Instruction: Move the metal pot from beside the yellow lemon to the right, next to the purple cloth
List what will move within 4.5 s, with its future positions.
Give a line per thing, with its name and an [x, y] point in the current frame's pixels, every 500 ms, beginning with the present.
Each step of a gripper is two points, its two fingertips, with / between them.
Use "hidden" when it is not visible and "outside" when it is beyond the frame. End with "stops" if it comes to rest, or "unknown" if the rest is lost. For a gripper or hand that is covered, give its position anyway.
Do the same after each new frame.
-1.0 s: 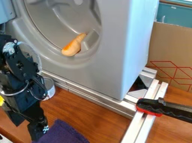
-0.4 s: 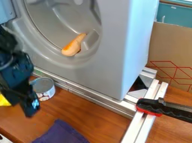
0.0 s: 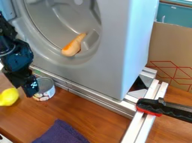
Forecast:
small metal can with patterned label: [43, 89] [43, 89] [43, 89] [45, 92] [50, 98] [57, 103] [71, 109] stops
black robot gripper: [17, 88]/[29, 96] [17, 83]/[28, 90] [16, 81]/[28, 88] [27, 85]/[39, 92] [33, 91]/[48, 99] [41, 97]/[57, 104] [58, 100]/[73, 106] [59, 100]/[75, 105] [43, 103]/[60, 113] [38, 102]/[57, 114]

